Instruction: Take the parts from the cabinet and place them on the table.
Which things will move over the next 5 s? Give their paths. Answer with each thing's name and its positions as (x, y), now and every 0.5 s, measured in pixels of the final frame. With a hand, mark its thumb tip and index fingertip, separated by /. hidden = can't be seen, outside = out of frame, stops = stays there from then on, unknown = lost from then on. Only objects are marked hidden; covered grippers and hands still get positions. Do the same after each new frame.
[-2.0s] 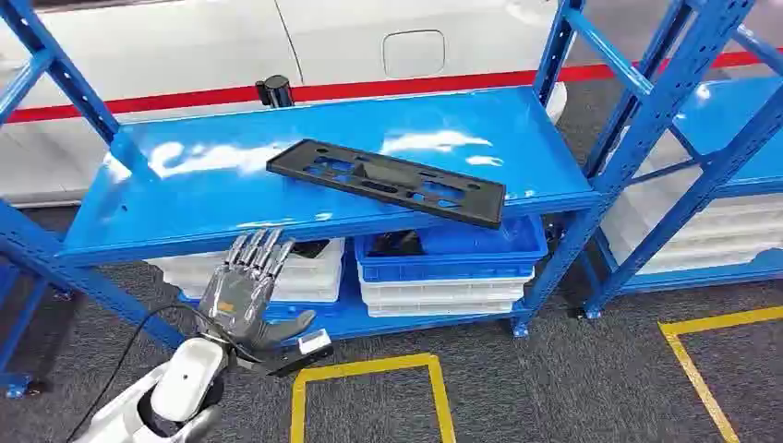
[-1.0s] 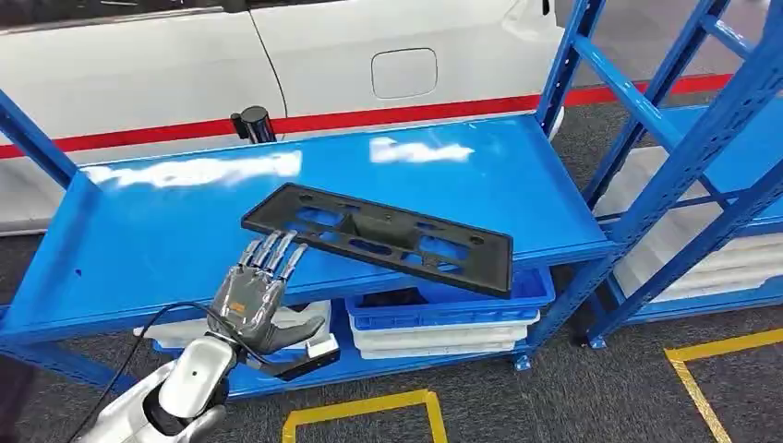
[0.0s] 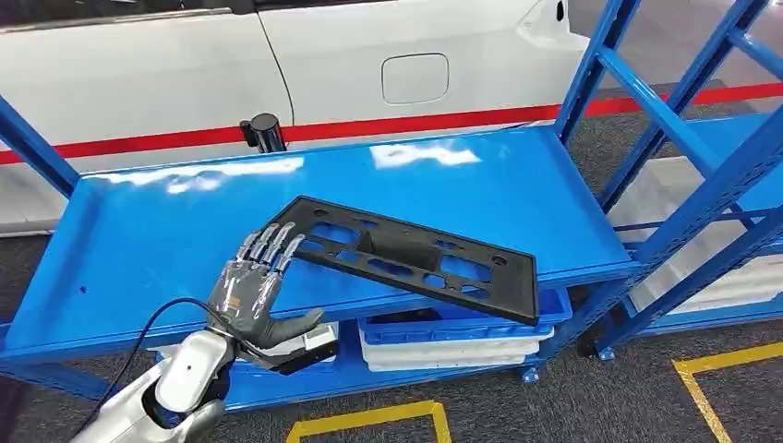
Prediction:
black plastic license plate bracket: (401, 256) (406, 262) (410, 268) (415, 274) (425, 276) (422, 279) (427, 281) (428, 280) (433, 264) (438, 245) (462, 219)
left robot hand: (322, 312)/(303, 236) (325, 309)/(308, 233) (328, 306)/(312, 230) (332, 303)/(317, 226) (344, 300)/(332, 226) (350, 294)/(344, 224) (351, 286)/(353, 220) (350, 274)/(358, 215) (347, 265)/(348, 218) (346, 259)/(342, 222) (359, 260)/(351, 240)

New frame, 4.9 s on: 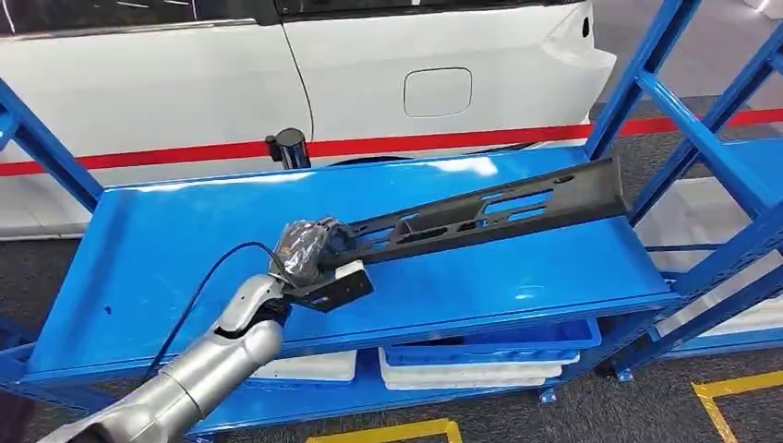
black plastic license plate bracket: (460, 220) (469, 212) (327, 212) (198, 231) (167, 251) (169, 247) (171, 240) (171, 239) (171, 234) stops
left robot hand: (356, 251)/(350, 230) (370, 297)/(357, 278) (354, 338)/(324, 316) (325, 339)/(315, 315) (311, 334)/(307, 311) (314, 331)/(309, 309) (316, 330)/(312, 308) stops

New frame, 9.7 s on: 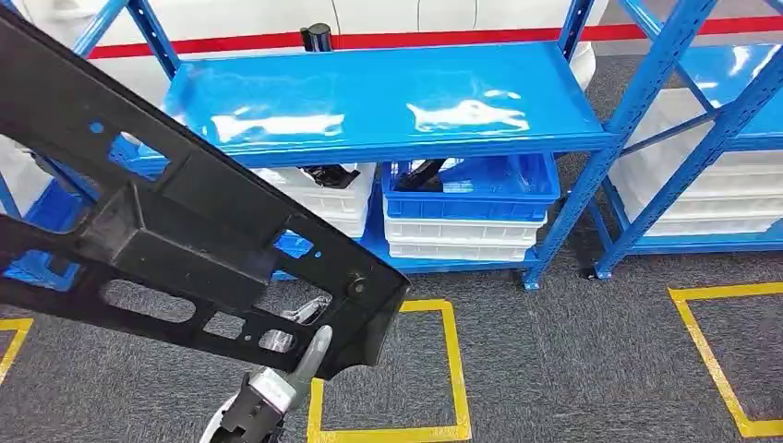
black plastic license plate bracket: (175, 220) (176, 218) (178, 216) (178, 212) (176, 203) (153, 199) (130, 203) (130, 195) (138, 198) (141, 208) (127, 217)
left robot hand: (327, 327)/(328, 299) (326, 328)/(327, 300) (326, 329)/(325, 302) (325, 329)/(325, 301) (324, 319)/(328, 290) (303, 312)/(304, 285) (280, 313)/(281, 285) (286, 309)/(289, 278) (300, 302)/(304, 270) (306, 301)/(310, 268) (290, 306)/(293, 275)

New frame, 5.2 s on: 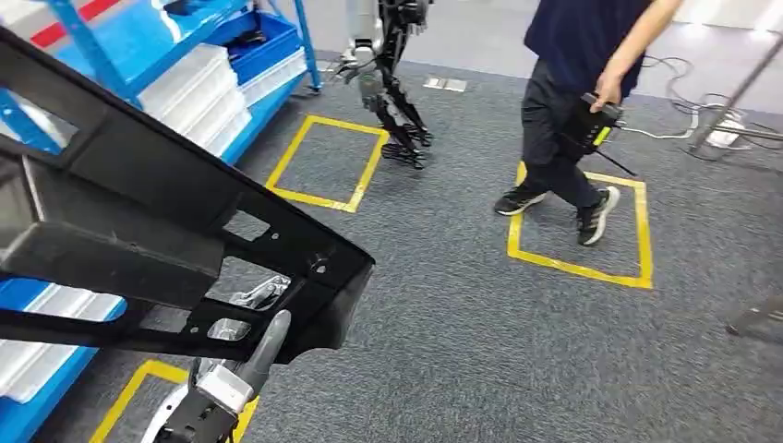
black plastic license plate bracket: (125, 218) (124, 220) (126, 230) (127, 234) (130, 237) (135, 235) (140, 232) (142, 225) (152, 228) stops
left robot hand: (285, 311)/(288, 280) (283, 311)/(285, 279) (289, 311)/(292, 279) (292, 314)/(296, 282) (296, 317)/(300, 285) (299, 318)/(303, 286) (302, 317)/(306, 285) (302, 312)/(305, 279) (307, 321)/(310, 289) (310, 323)/(313, 292) (315, 321)/(318, 289)

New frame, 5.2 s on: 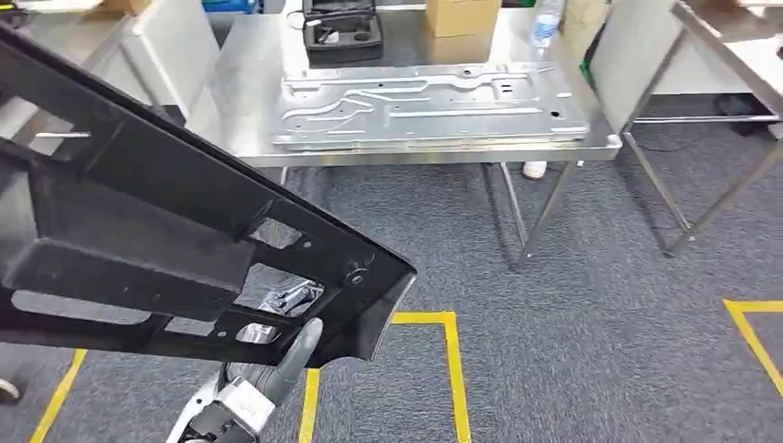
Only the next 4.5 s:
black plastic license plate bracket: (157, 226) (155, 211) (156, 197) stops
left robot hand: (317, 319)/(321, 288) (317, 306)/(319, 275) (314, 300)/(316, 270) (311, 294)/(313, 265) stops

